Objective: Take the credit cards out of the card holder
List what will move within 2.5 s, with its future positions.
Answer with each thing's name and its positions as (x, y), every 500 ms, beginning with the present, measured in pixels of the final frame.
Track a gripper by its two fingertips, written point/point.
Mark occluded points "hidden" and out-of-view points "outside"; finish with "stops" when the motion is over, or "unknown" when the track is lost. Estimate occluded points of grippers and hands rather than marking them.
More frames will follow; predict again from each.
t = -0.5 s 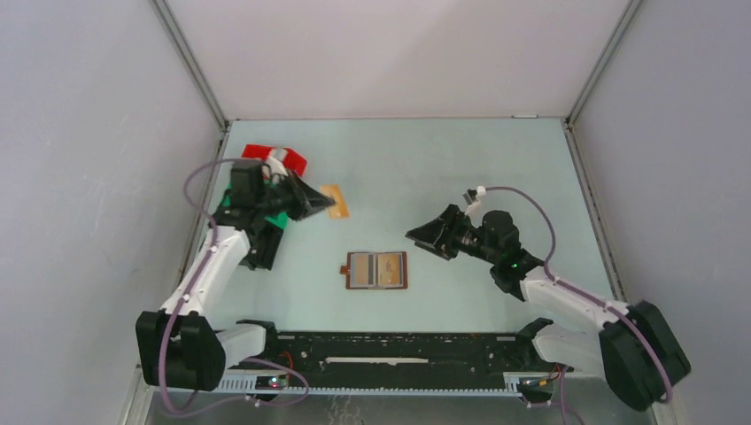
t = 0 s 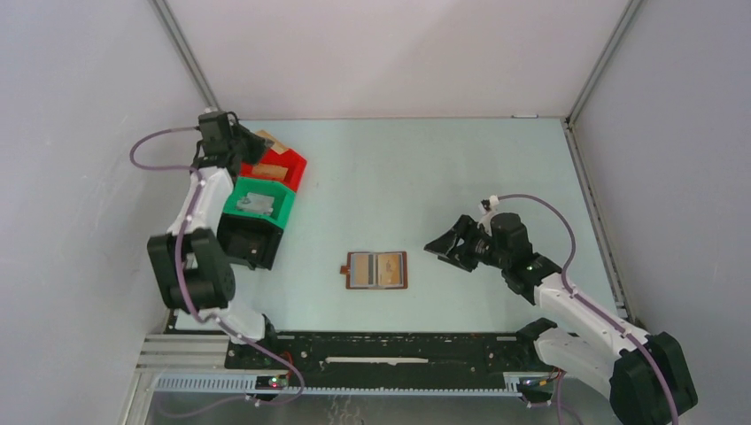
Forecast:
orange credit card: (272, 142) (271, 154) (271, 163) (271, 170) hidden (271, 171)
robot's left gripper: (271, 142)/(271, 142) (268, 152)/(268, 152) (267, 161)/(267, 161) (264, 172)/(265, 168) (289, 171)/(295, 165) (281, 208)/(292, 205)
robot's right gripper: (427, 246)/(439, 255) (432, 249)/(445, 259) (433, 251)/(446, 260) (433, 251)/(447, 260) (439, 246)/(456, 255) (514, 197)/(545, 210)

